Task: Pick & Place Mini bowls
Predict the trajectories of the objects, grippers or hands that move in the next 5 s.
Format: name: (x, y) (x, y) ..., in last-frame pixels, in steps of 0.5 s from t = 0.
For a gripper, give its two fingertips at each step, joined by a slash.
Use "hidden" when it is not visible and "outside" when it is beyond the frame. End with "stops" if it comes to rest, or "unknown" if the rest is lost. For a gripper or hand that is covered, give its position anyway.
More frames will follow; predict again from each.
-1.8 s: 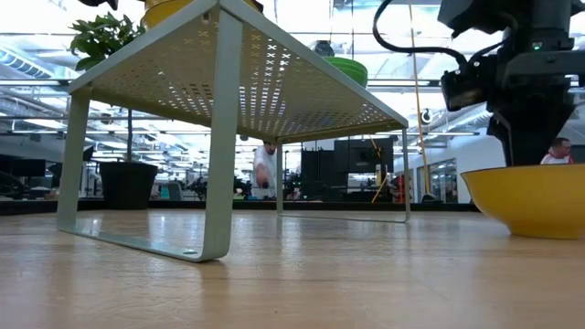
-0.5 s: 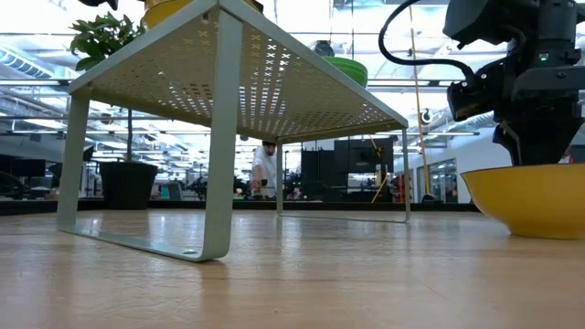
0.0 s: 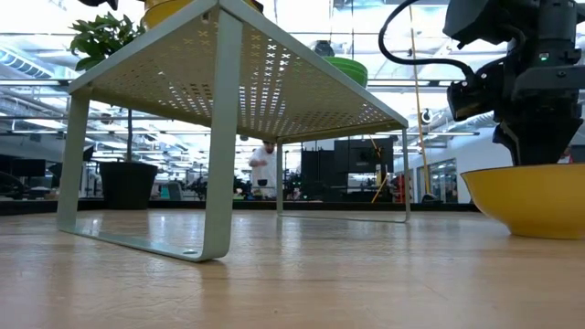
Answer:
yellow bowl with speckled interior: (543, 200) (543, 200) (483, 135) (424, 70) (364, 5) (341, 3) (335, 1) (329, 1) (325, 2) stops
robot's left gripper: (264, 5)/(267, 2) (264, 4)/(266, 2) (264, 4)/(266, 2) (264, 4)/(267, 1) outside outside outside outside outside outside outside
robot's right gripper: (526, 178)/(525, 179) (526, 178)/(525, 179) (512, 153)/(512, 153) (459, 14)/(459, 14) outside outside outside outside outside outside outside

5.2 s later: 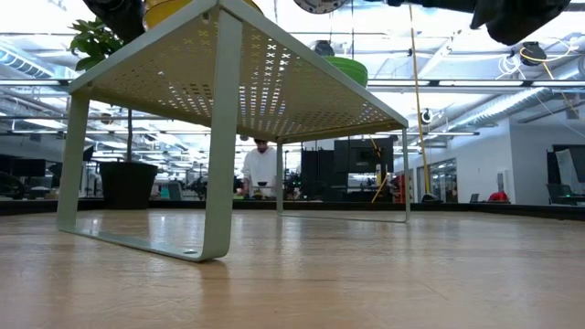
yellow bowl with speckled interior: (320, 2) (310, 5) (292, 8) hidden hidden (207, 2) (207, 6) (212, 13) stops
robot's left gripper: outside outside outside outside outside (257, 11)/(254, 9) (248, 24)/(246, 20) (253, 55)/(251, 49) (235, 43)/(230, 31) outside outside
robot's right gripper: outside outside outside (354, 11)/(355, 10) (358, 17)/(359, 16) (358, 18)/(359, 18) (358, 18)/(359, 18) (358, 18)/(359, 18) (358, 18)/(359, 18) (365, 6)/(365, 5) (431, 7)/(430, 8)

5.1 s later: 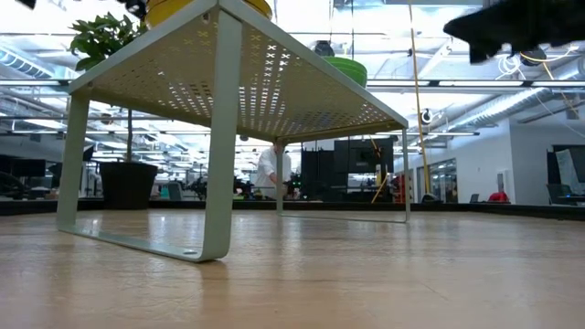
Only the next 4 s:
robot's left gripper: outside outside (143, 36)/(132, 27) stops
robot's right gripper: (444, 15)/(443, 16) (471, 49)/(469, 51) (479, 58)/(476, 59) (474, 101)/(472, 102) stops

